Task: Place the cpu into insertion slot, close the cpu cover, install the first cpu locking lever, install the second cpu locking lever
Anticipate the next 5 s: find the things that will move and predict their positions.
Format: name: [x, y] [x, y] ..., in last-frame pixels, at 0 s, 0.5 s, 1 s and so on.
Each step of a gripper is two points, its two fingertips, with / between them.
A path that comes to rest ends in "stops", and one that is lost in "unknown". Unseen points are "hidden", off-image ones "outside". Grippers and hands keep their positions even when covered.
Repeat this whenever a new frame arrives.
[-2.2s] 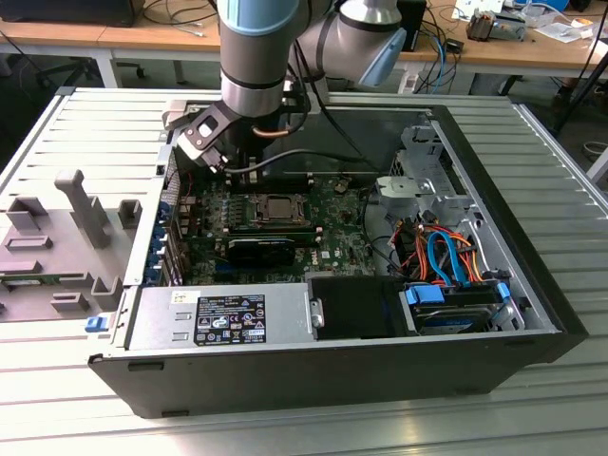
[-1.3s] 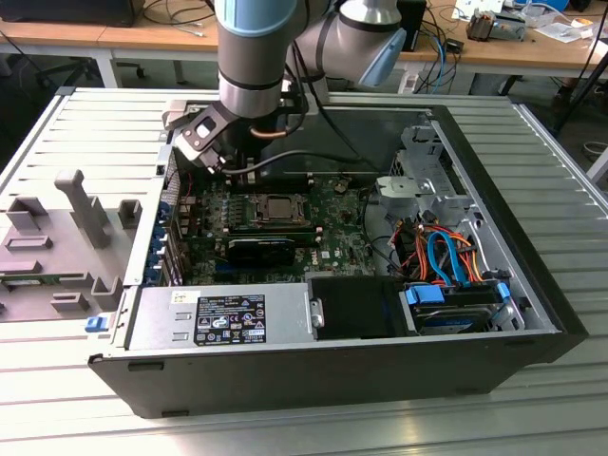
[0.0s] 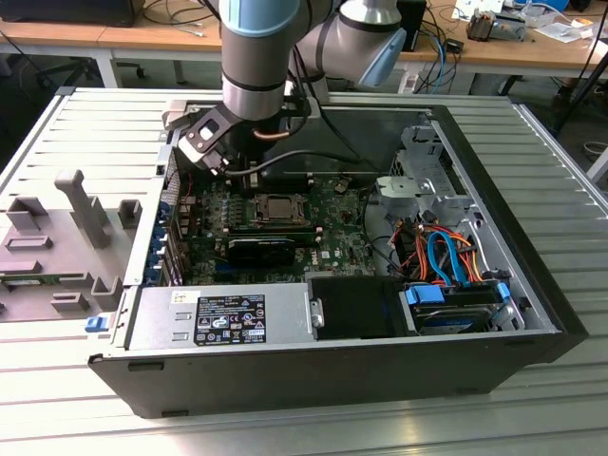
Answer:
gripper: [250, 198]/[249, 198] [255, 201]/[255, 200] [259, 204]/[259, 204] [261, 207]/[261, 207] [263, 209]/[263, 208] [266, 210]/[266, 209] [266, 203]/[266, 203] [268, 200]/[268, 200] [272, 198]/[272, 198] stops

